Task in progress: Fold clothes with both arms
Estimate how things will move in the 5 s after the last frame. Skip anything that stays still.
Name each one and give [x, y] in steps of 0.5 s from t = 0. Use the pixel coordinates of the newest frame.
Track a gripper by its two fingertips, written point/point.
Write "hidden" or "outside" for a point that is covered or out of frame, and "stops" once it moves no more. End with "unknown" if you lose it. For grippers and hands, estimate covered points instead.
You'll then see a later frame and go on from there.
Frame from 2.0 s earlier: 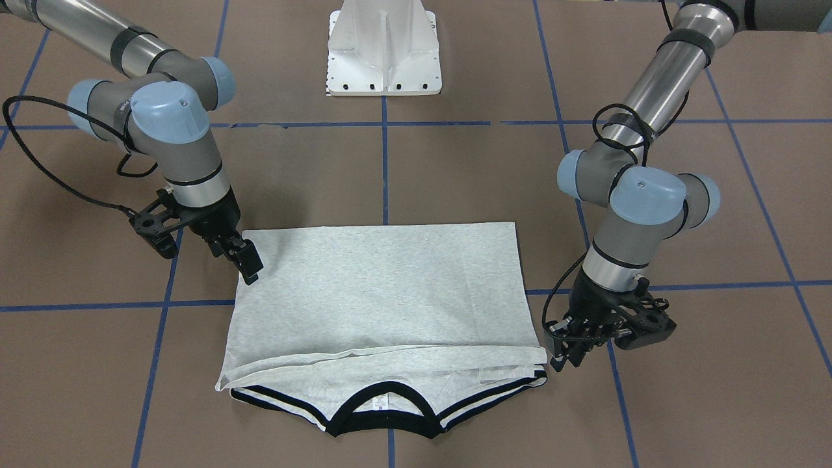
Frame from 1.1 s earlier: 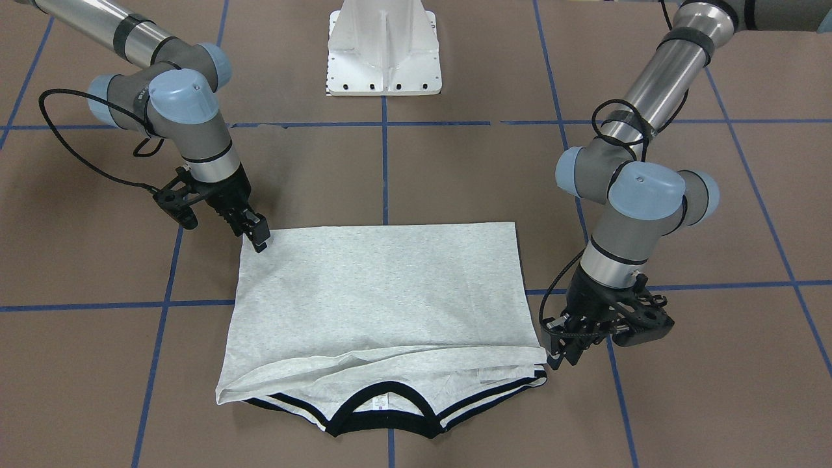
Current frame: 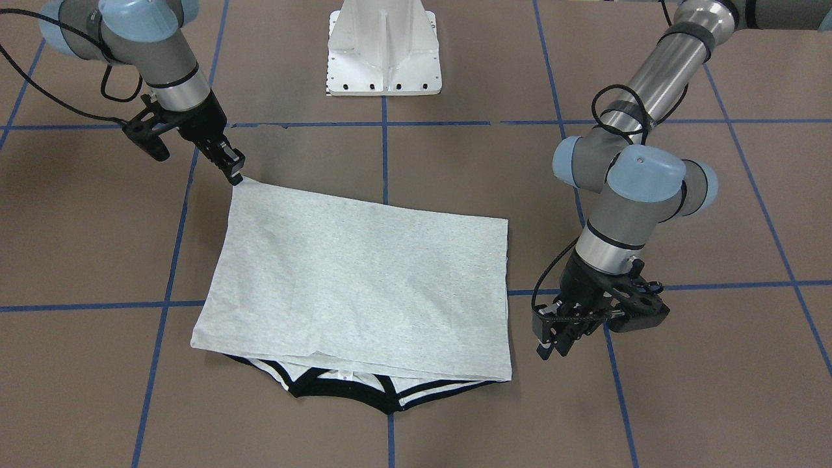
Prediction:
grey shirt with black trim: [361, 290] [327, 223] [313, 194] [311, 187] [311, 187] [311, 187] [311, 187] [311, 187] [319, 194] [344, 214] [368, 234]
robot's left gripper: [560, 353]/[543, 357] [527, 284]/[510, 284] [478, 219]/[450, 217] [465, 167]/[433, 173] [459, 165]/[432, 176] [462, 178]/[444, 186] [466, 179]/[450, 187] [466, 176]/[451, 183] [458, 175]/[451, 178] [478, 204]/[478, 204] [504, 269]/[504, 269]
robot's right gripper: [238, 183]/[238, 183] [247, 101]/[247, 100] [250, 54]/[247, 52] [259, 78]/[233, 62] [262, 141]/[233, 122] [264, 159]/[235, 139] [266, 161]/[237, 141] [270, 160]/[241, 140] stops

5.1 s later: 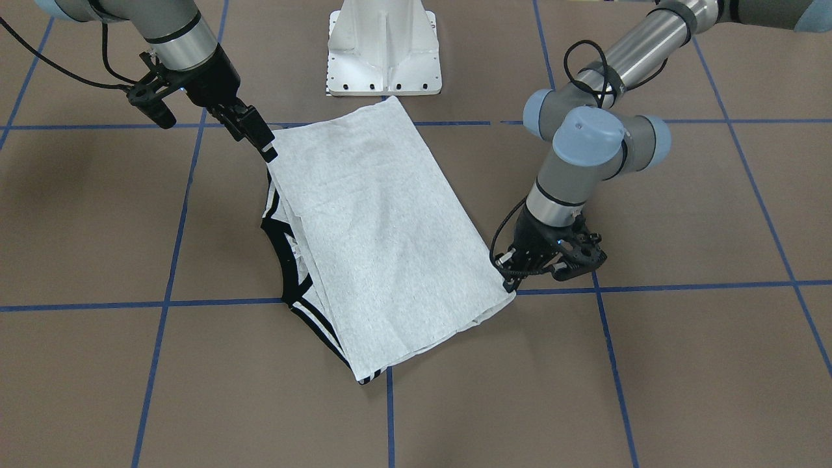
grey shirt with black trim: [373, 238] [382, 254] [391, 271] [399, 285] stops
robot's left gripper: [508, 288]/[508, 288] [507, 381]/[507, 381] [517, 366]/[489, 377] [524, 339]/[494, 350] [526, 337]/[495, 348] [527, 337]/[496, 348] [531, 333]/[501, 344] [530, 331]/[501, 342] [525, 326]/[496, 336] [525, 316]/[496, 326] [525, 315]/[496, 326]
robot's right gripper: [272, 160]/[244, 140] [274, 159]/[245, 140] [306, 170]/[276, 153] [337, 177]/[307, 161] [346, 187]/[316, 170] [343, 188]/[322, 175] [342, 186]/[329, 178] [339, 182]/[337, 181] [339, 176]/[338, 175] [338, 176]/[336, 175] [348, 179]/[329, 167]

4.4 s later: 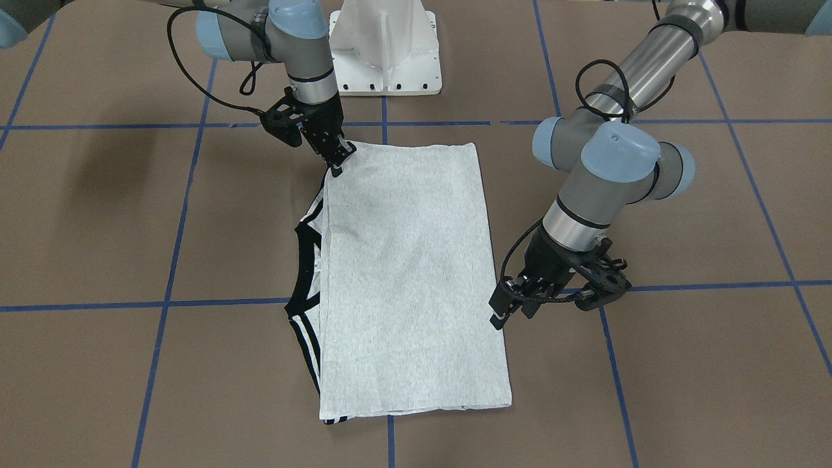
robot's left gripper: [525, 317]/[496, 327] [525, 316]/[496, 326] [525, 315]/[496, 326] [525, 315]/[496, 326] [524, 315]/[496, 325] [524, 315]/[496, 325] [523, 314]/[495, 324] [515, 297]/[488, 307] [482, 212]/[459, 219] [482, 158]/[461, 166] [479, 147]/[458, 157]
robot's right gripper: [337, 176]/[336, 175] [345, 179]/[331, 171] [354, 176]/[328, 161] [358, 177]/[335, 163] [356, 178]/[337, 167] [347, 174]/[346, 173] [348, 171]/[346, 170] [344, 168]/[342, 168] stops

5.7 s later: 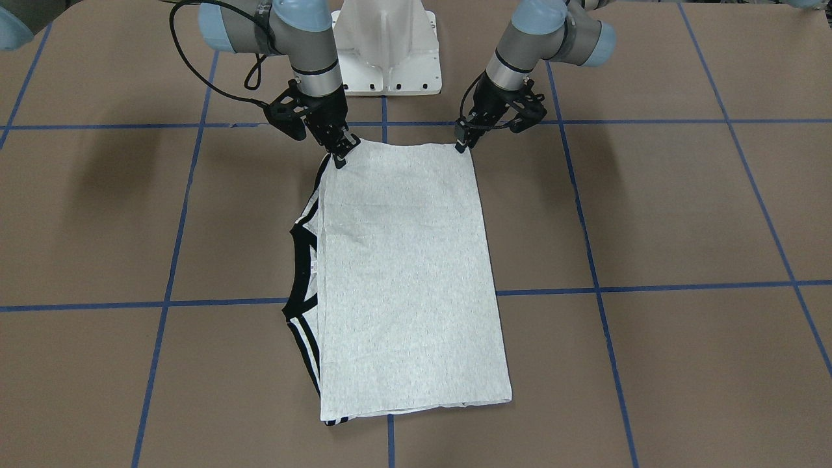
grey shirt with black trim: [398, 283] [398, 286] [399, 288] [400, 300] [404, 322] [401, 333] [396, 341] [392, 349] stops
robot's left gripper: [468, 148]/[456, 153] [459, 147]/[459, 147] [457, 150]/[456, 150] [477, 218]/[476, 218] [494, 285]/[493, 286] [499, 338]/[498, 339] [518, 385]/[514, 387] [553, 396]/[528, 408] [558, 399]/[532, 408] [473, 369]/[469, 370] [381, 347]/[381, 347]
robot's right gripper: [341, 167]/[339, 166] [341, 167]/[339, 166] [336, 170]/[334, 169] [326, 214]/[324, 213] [337, 293]/[335, 292] [339, 349]/[337, 347] [332, 390]/[327, 387] [302, 443]/[258, 419] [272, 439]/[220, 416] [263, 419]/[212, 401] [241, 418]/[191, 399]

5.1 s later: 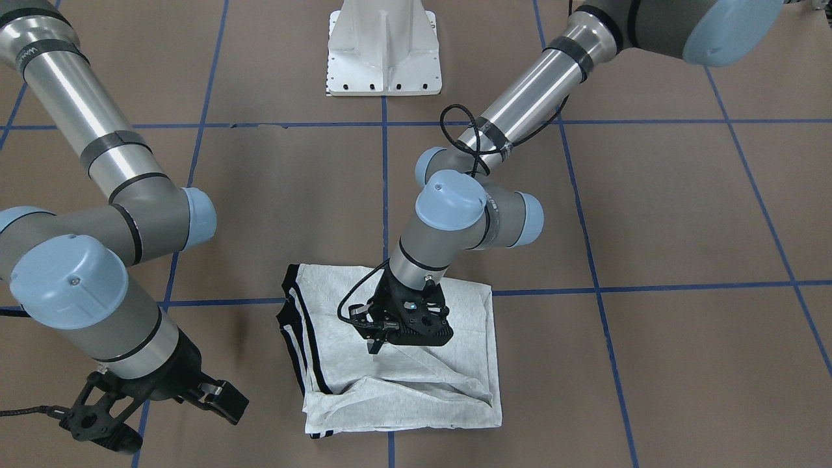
grey shirt with black trim: [391, 350] [391, 350] [391, 350] [391, 350] [391, 350] [391, 350] [377, 363] [362, 377] [352, 386] stops
robot's left gripper: [373, 351]/[373, 351] [375, 375]/[375, 375] [428, 429]/[428, 429] [449, 457]/[449, 457] [480, 453]/[480, 453] [552, 397]/[552, 397] [583, 368]/[583, 368] [590, 366]/[589, 366] [596, 364]/[594, 364] [603, 352]/[598, 352] [640, 300]/[632, 299]
robot's right gripper: [238, 418]/[188, 398] [225, 414]/[177, 395] [216, 403]/[170, 383] [235, 389]/[188, 371] [312, 355]/[265, 340] [346, 349]/[338, 346] [354, 380]/[354, 380] [300, 430]/[300, 430] [264, 464]/[264, 464] [203, 425]/[203, 425] [48, 363]/[44, 362]

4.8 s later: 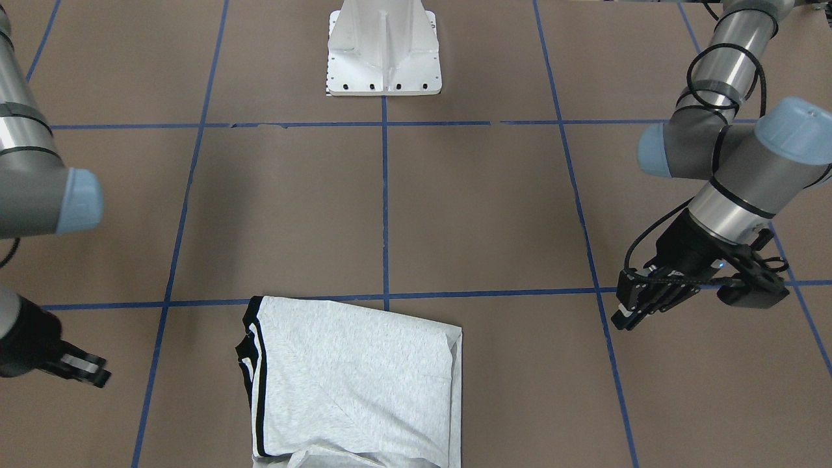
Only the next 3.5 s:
robot's left gripper: [623, 326]/[616, 326] [678, 253]/[668, 251] [793, 208]/[769, 203] outside/[825, 165] outside stops
robot's right gripper: [109, 382]/[108, 382] outside outside outside outside outside stops

